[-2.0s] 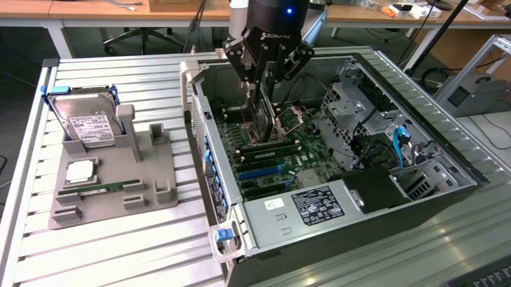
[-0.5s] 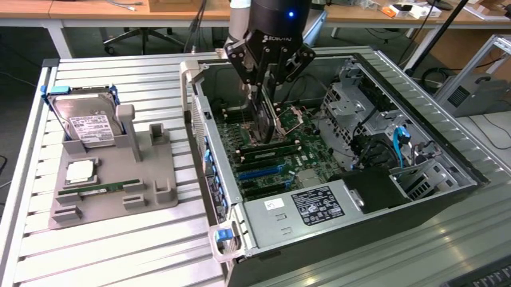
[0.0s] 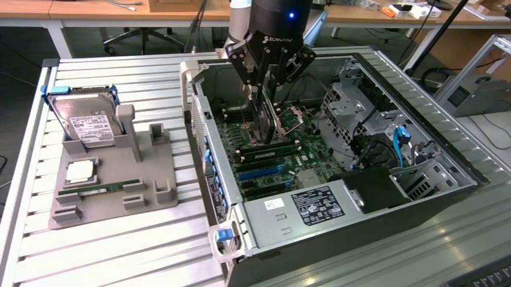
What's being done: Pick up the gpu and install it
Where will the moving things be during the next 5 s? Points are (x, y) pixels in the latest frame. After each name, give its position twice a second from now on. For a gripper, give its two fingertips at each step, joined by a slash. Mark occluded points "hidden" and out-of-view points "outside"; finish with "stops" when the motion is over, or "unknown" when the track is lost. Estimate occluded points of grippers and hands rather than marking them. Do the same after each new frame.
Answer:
graphics card with black fan: (263, 115) (263, 116) (264, 117) (264, 117) (265, 118) (266, 120) (268, 120) (271, 120) (274, 120) (277, 120) (280, 120)
gripper: (267, 99)/(258, 100) (268, 100)/(258, 100) (268, 101)/(258, 101) (268, 101)/(259, 102) (269, 102)/(259, 103) (270, 103)/(260, 104) (272, 104)/(263, 105) (274, 104)/(264, 105) (276, 105)/(266, 105) (279, 105)/(270, 106) (283, 105)/(273, 106)

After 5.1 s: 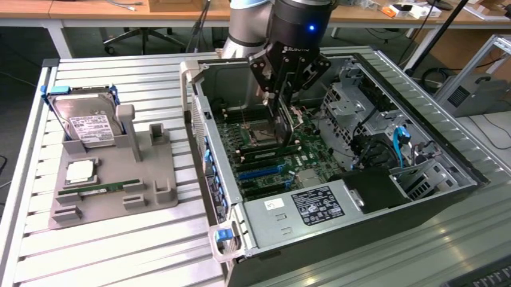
graphics card with black fan: (280, 120) (285, 119) (288, 118) (291, 117) (294, 117) (297, 116) (300, 116) (302, 116) (303, 116) stops
gripper: (283, 105)/(274, 105) (288, 104)/(279, 105) (291, 104)/(282, 105) (294, 104)/(286, 104) (298, 103)/(289, 104) (300, 103)/(292, 104) (303, 103)/(295, 103) (306, 103)/(297, 103) (307, 102)/(299, 103) (310, 102)/(301, 103) (312, 102)/(304, 103)

